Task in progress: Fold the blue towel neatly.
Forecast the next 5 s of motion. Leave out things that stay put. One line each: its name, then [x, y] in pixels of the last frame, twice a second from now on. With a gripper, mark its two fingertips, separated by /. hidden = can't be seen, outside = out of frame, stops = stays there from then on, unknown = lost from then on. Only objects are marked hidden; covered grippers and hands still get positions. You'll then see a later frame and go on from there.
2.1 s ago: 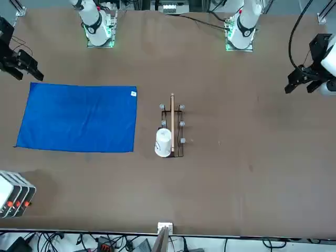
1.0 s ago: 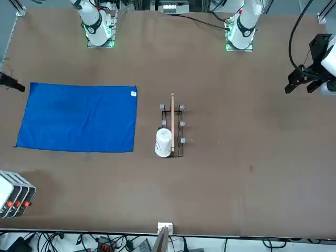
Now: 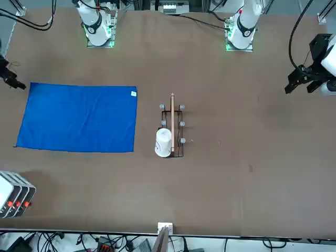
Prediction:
blue towel: [79, 118] [79, 118] [79, 118] [79, 118] [79, 118] [79, 118] [79, 118] [79, 118] [79, 119] [82, 119] [85, 120]
left gripper: [26, 87]/[16, 88] [30, 85]/[22, 86] [32, 86]/[26, 87] [34, 87]/[28, 88] [36, 88]/[30, 89] [36, 87]/[31, 89] [36, 87]/[32, 88] [35, 88]/[33, 89] [37, 92]/[35, 93] [45, 95]/[43, 97] [54, 99]/[53, 101]

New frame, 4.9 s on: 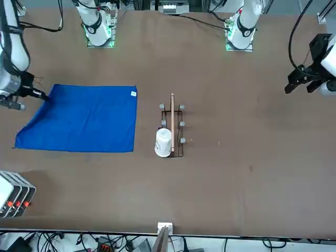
blue towel: [83, 119] [90, 121] [94, 123] [98, 124] [101, 123] [103, 121] [104, 120] [106, 119] stops
left gripper: [50, 98]/[48, 100] [68, 102]/[67, 104] [85, 102]/[84, 104] [99, 99]/[98, 101] [109, 93]/[108, 95] [118, 87]/[117, 89] [124, 83]/[123, 86] [128, 81]/[127, 83] [131, 81]/[130, 83] [134, 80]/[133, 82] [136, 81]/[135, 83]

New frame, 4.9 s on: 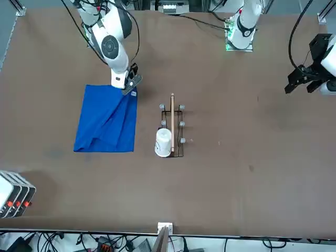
left gripper: [136, 81]/[134, 82] [137, 81]/[135, 83] [139, 82]/[138, 83] [141, 82]/[140, 83] [144, 82]/[140, 84] [144, 79]/[138, 82] [135, 95]/[130, 100] [129, 117]/[127, 122] [128, 128]/[126, 132] [128, 136]/[125, 139] [128, 144]/[124, 146]

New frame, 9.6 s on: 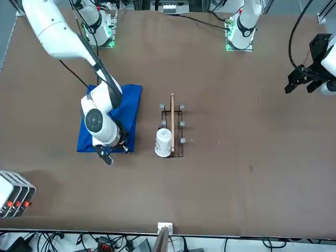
left gripper: [129, 152]/[127, 153] [131, 149]/[130, 150] [136, 150]/[135, 151] [138, 151]/[136, 152] [139, 153]/[138, 154] [140, 155]/[137, 156] [139, 156]/[136, 158] [132, 153]/[128, 158] [114, 148]/[111, 154] [91, 139]/[89, 145] [70, 129]/[68, 135]

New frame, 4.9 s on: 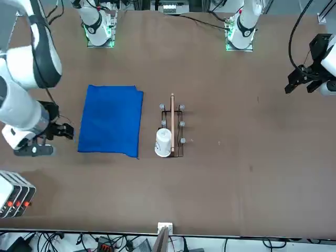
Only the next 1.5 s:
left gripper: [74, 132]/[72, 139] [58, 122]/[56, 126] [48, 110]/[39, 113] [44, 96]/[22, 98]

